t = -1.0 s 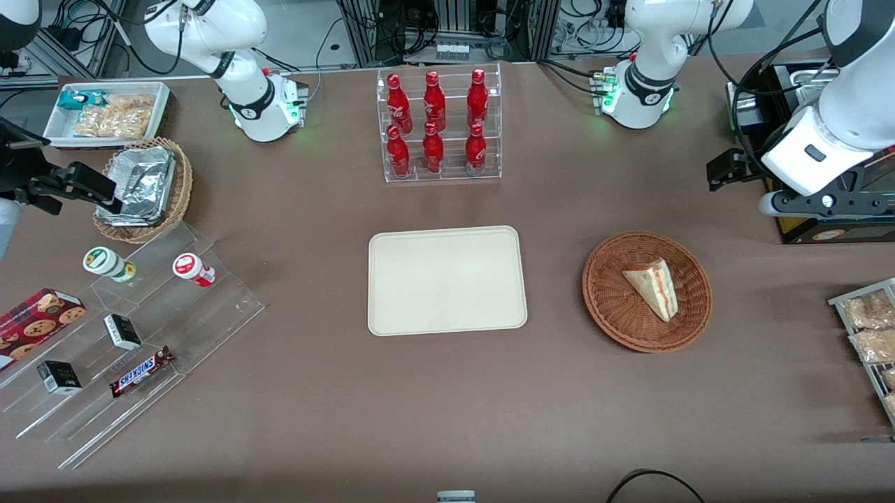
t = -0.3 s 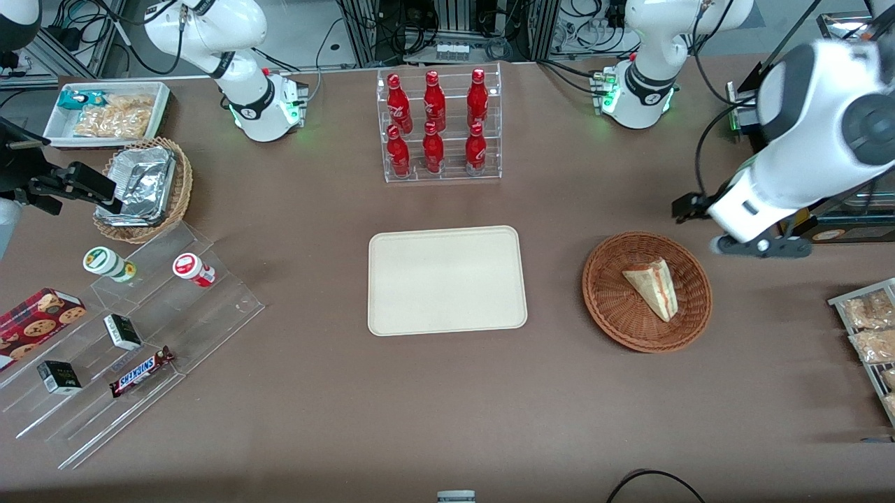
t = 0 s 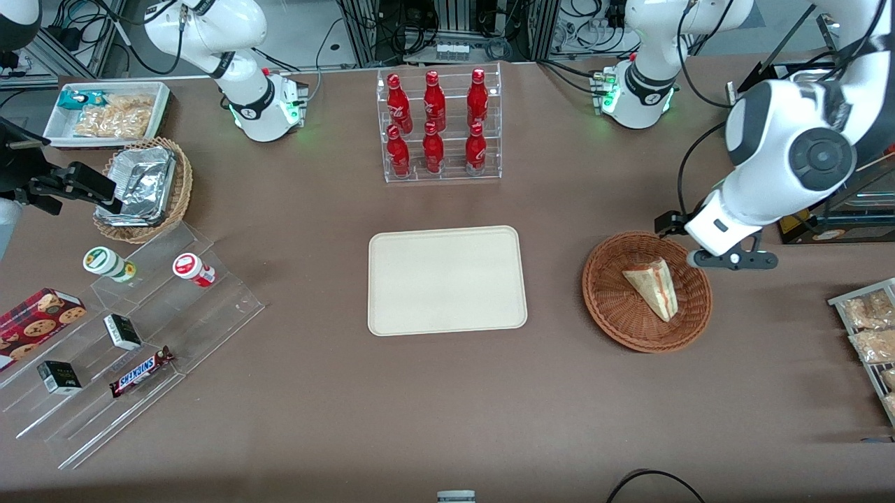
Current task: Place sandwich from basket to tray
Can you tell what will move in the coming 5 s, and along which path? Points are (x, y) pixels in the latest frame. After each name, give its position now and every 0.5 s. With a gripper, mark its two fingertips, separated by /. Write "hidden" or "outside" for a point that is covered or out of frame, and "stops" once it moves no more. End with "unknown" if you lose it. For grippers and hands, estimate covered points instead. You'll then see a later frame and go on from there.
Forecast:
triangular sandwich: (653, 288) (653, 288) (653, 288) (653, 288) (653, 288) (656, 279) (586, 280) (519, 281) (473, 282) (453, 286) (452, 286)
gripper: (663, 235)/(709, 236) (647, 248)/(689, 244) (643, 268)/(678, 252) (638, 281)/(668, 262) (642, 279)/(661, 266) (654, 266)/(661, 263) (596, 257)/(603, 255) (507, 256)/(513, 255) (456, 255)/(462, 255) (452, 268)/(457, 267) (442, 270)/(460, 267)

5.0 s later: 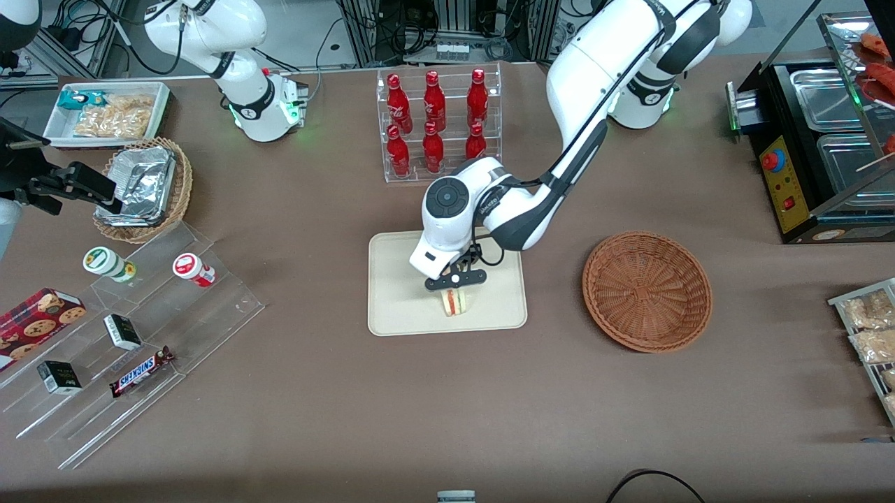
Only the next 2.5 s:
gripper: (440, 271)/(460, 268) (443, 266)/(483, 257) (505, 268)/(546, 251) (571, 262)/(614, 247) (622, 236)/(670, 227) (692, 187)/(747, 187)

